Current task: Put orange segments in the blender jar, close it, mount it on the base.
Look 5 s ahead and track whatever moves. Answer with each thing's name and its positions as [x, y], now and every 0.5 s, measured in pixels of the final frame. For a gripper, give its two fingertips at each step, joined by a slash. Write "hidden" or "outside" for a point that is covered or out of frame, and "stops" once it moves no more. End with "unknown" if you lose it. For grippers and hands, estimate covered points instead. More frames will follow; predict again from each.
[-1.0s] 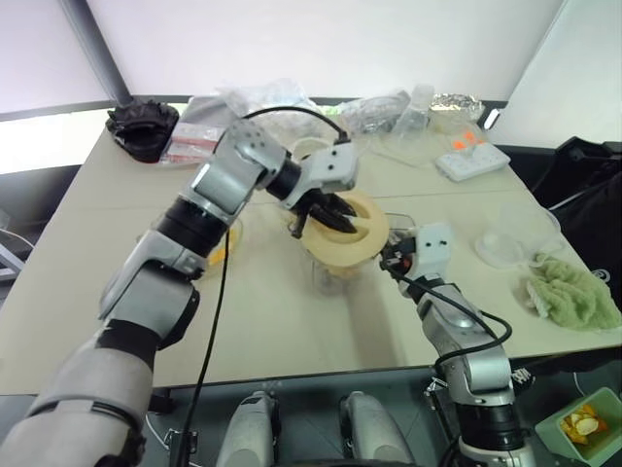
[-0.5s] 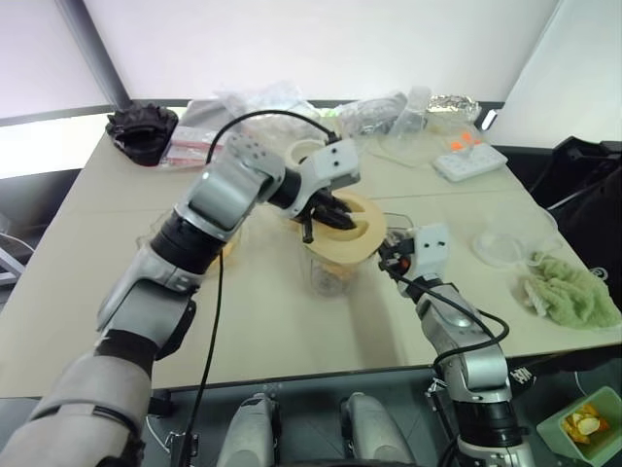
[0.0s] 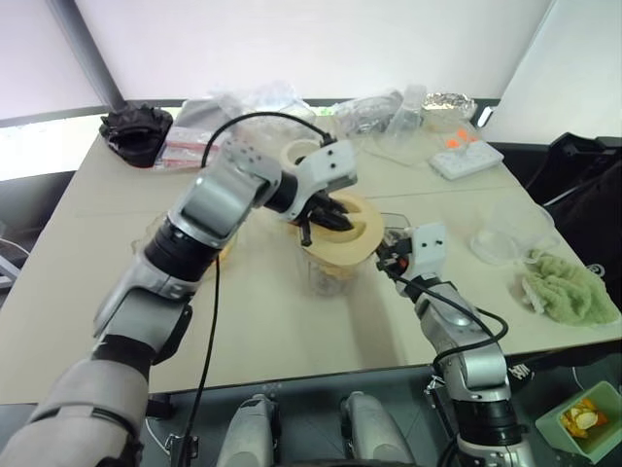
beige blender lid: [337, 232] [328, 232] [318, 233] [349, 176] [368, 76] [348, 37] [327, 43] [307, 49] stops
clear blender jar with handle: [337, 253] [330, 254] [323, 256] [350, 208] [365, 125] [347, 92] [330, 96] [313, 99] stops
left gripper: [348, 211]/[353, 229] [317, 142]/[340, 155] [286, 72]/[327, 81] [243, 171]/[276, 191] [248, 229]/[280, 254] [242, 231]/[279, 255] [233, 233]/[272, 257] [224, 234]/[264, 258] [229, 238]/[268, 261] [229, 236]/[268, 259] [215, 227]/[255, 249]
right gripper: [377, 239]/[388, 231] [370, 239]/[381, 230] [363, 239]/[374, 230] [392, 192]/[406, 182] [411, 107]/[425, 97] [391, 72]/[404, 62] [371, 76]/[384, 67] [352, 80]/[364, 71] [349, 98]/[371, 83] [354, 145]/[383, 124] [377, 226]/[403, 196]

